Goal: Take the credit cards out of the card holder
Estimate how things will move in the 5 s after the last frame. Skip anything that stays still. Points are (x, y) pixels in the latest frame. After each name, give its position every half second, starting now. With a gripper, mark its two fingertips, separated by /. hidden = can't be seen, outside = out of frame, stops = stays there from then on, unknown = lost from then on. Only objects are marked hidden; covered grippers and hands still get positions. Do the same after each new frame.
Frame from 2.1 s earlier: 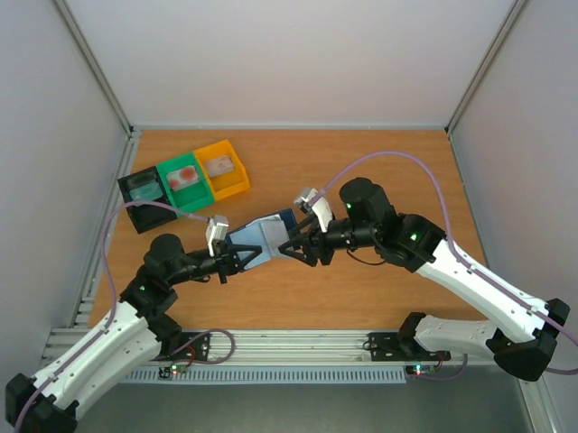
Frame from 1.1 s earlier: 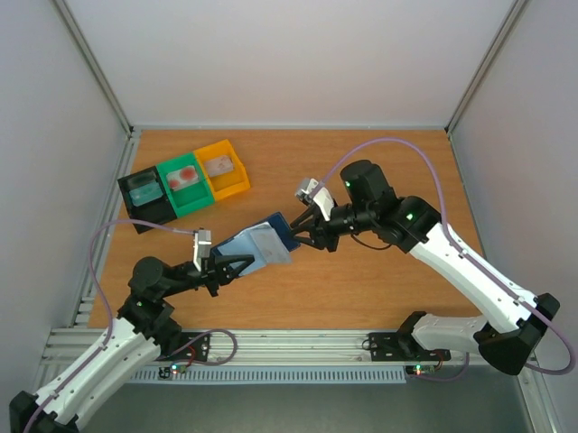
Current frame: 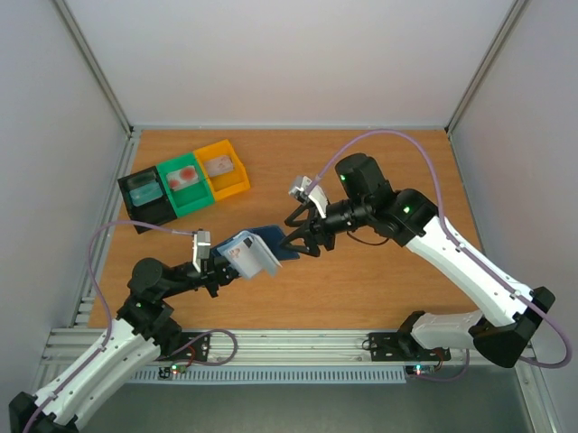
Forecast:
blue card holder: (255, 249) (254, 245) (252, 243) (253, 244) (254, 246) (255, 249) (254, 247) (252, 246) (253, 247) (257, 247) (269, 248)
white floral credit card: (246, 255) (243, 253) (247, 253) (250, 255) (253, 256) (258, 255) (256, 254) (251, 256) (252, 257) (273, 245) (301, 235)
robot's left gripper: (252, 255)/(253, 256) (251, 250)/(251, 252) (251, 252)/(252, 253) (252, 255)/(253, 257) (253, 258)/(253, 260) (253, 259)/(254, 261) (253, 259)/(254, 260) (253, 259)/(254, 260) (253, 258)/(253, 259) (253, 258)/(254, 260) (266, 257)/(266, 257)
robot's right gripper: (283, 249)/(283, 221) (277, 266)/(275, 238) (248, 266)/(249, 247) (263, 256)/(264, 241) (256, 256)/(256, 256) (272, 247)/(272, 247) (268, 253)/(268, 247) (264, 255)/(264, 249) (260, 253)/(260, 252) (283, 243)/(283, 243) (311, 235)/(311, 235)

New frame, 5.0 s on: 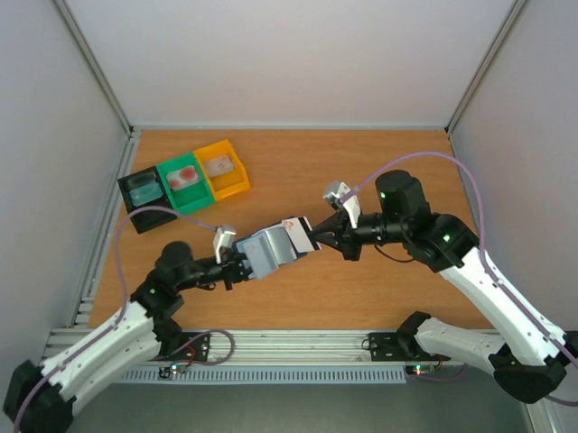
blue card holder: (269, 247) (275, 268) (271, 273) stops
white floral credit card: (301, 235) (312, 248) (302, 246) (283, 231) (273, 224) (261, 225) (253, 216) hidden hidden (219, 167) (219, 167)
robot's left gripper: (265, 257)/(265, 257) (269, 273)/(270, 272) (228, 266)/(246, 257) (251, 206)/(254, 228) (271, 224)/(271, 225) (247, 207)/(247, 208) (253, 228)/(253, 228) (205, 172)/(205, 172) (195, 141)/(195, 141) (214, 154)/(215, 154) (215, 158)/(216, 158)
robot's right gripper: (310, 235)/(310, 235) (321, 249)/(321, 249) (312, 248)/(312, 248) (293, 231)/(293, 231) (281, 226)/(281, 226) (299, 235)/(314, 194) (317, 229)/(338, 192) (320, 235)/(341, 197) (327, 240)/(349, 202) stops

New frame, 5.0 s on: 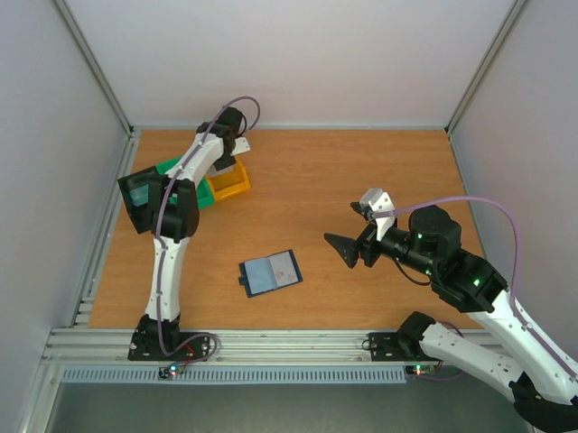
blue card holder: (270, 273) (270, 273) (270, 273) (270, 273) (270, 273) (270, 273) (274, 273) (286, 270) (293, 256) (299, 223) (304, 200)
white floral credit card: (284, 269) (284, 269) (284, 269) (284, 269) (284, 269) (284, 269) (285, 269) (291, 268) (295, 255) (305, 224) (316, 204)
robot's left gripper: (216, 157)/(216, 158) (213, 152)/(216, 161) (214, 152)/(221, 169) (215, 136)/(228, 152) (227, 242)/(250, 243) (230, 275)/(255, 268) (242, 275)/(260, 267) (257, 269)/(273, 263) (263, 261)/(276, 255) (278, 228)/(289, 223) (261, 207)/(262, 235)
robot's right gripper: (327, 239)/(349, 202) (328, 241)/(349, 203) (327, 244)/(347, 206) (313, 243)/(330, 210) (293, 259)/(311, 244) (289, 269)/(310, 259) (282, 273)/(302, 265) (283, 273)/(295, 268) (290, 264)/(290, 264) (300, 233)/(300, 233) (313, 209)/(313, 209)

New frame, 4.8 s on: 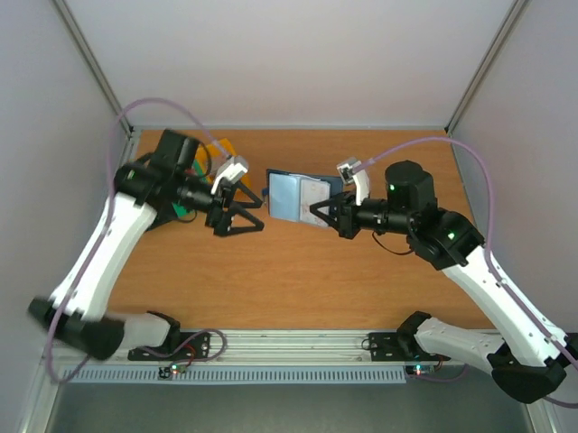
blue card holder: (303, 198) (305, 205) (305, 211) (298, 214) (286, 206) (287, 208) (288, 209) (286, 211) (281, 215) (270, 213) (267, 218)
white floral credit card: (314, 202) (320, 209) (322, 215) (316, 218) (305, 205) (304, 207) (304, 212) (279, 218) (272, 223) (263, 230) (258, 233)
robot's left gripper: (262, 204)/(263, 227) (263, 192)/(273, 221) (277, 206)/(275, 245) (279, 218)/(279, 220) (269, 213)/(269, 215) (269, 215)/(269, 217) (269, 215)/(270, 217) (269, 213)/(270, 215) (268, 222)/(268, 224) (257, 232)/(257, 234) (257, 232)/(257, 235)
robot's right gripper: (312, 208)/(312, 208) (323, 221)/(323, 221) (317, 218)/(317, 218) (315, 232)/(318, 217) (342, 243)/(347, 218) (313, 228)/(320, 196) (307, 231)/(308, 202) (284, 242)/(279, 215) (288, 244)/(289, 213) (282, 238)/(282, 226) (278, 246)/(277, 237)

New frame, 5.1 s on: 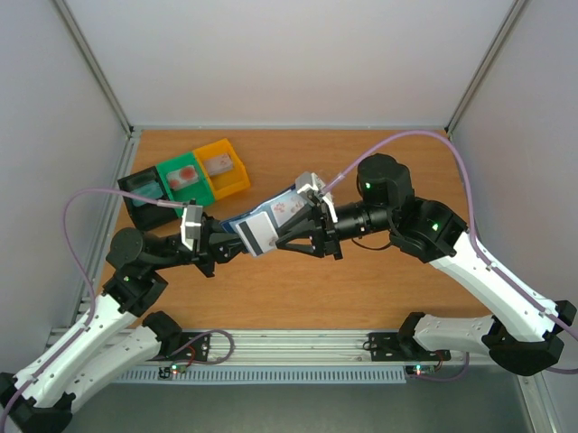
blue card holder: (267, 219) (265, 212) (266, 221) (266, 225) (273, 229) (275, 229) (264, 238) (251, 253) (243, 264) stops
white floral credit card: (257, 234) (258, 231) (254, 235) (262, 241) (277, 239) (281, 237) (303, 223) (303, 228) (292, 236) (289, 231) (269, 265)
robot's left gripper: (257, 233)/(257, 235) (257, 232)/(257, 234) (255, 232)/(256, 234) (257, 233)/(257, 235) (260, 236)/(260, 238) (261, 237)/(261, 239) (264, 234)/(265, 235) (241, 258)/(242, 258) (210, 275)/(224, 264) (199, 223)/(219, 222) (226, 235)/(233, 276)
robot's right gripper: (278, 246)/(276, 236) (270, 242)/(268, 221) (274, 251)/(269, 234) (270, 240)/(270, 240) (289, 240)/(289, 240) (291, 237)/(291, 237) (329, 219)/(329, 219) (307, 229)/(307, 229) (312, 237)/(312, 237) (306, 208)/(306, 208) (283, 274)/(283, 274)

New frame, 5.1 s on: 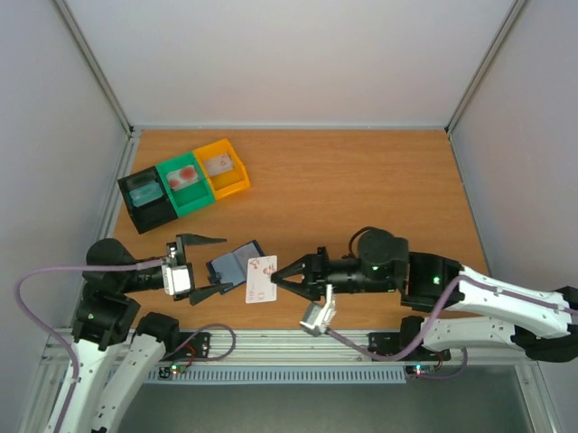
white floral credit card: (261, 279) (254, 278) (248, 249) (252, 248) (240, 273) (233, 266) (246, 245) (249, 233) (255, 236) (276, 282) (296, 293)
robot's left gripper: (226, 240)/(232, 283) (227, 260)/(230, 297) (213, 237)/(224, 280) (216, 220)/(223, 260) (225, 247)/(225, 278) (229, 272)/(229, 275) (235, 243)/(235, 243) (233, 233)/(233, 233) (235, 220)/(237, 234) (236, 259)/(237, 284) (244, 250)/(249, 270)
robot's right gripper: (273, 278)/(273, 278) (264, 278)/(264, 278) (271, 257)/(271, 257) (272, 249)/(272, 249) (253, 270)/(253, 270) (246, 269)/(246, 269) (270, 271)/(259, 225) (266, 241)/(268, 205) (265, 235)/(265, 235) (270, 273)/(270, 273) (284, 256)/(283, 251)

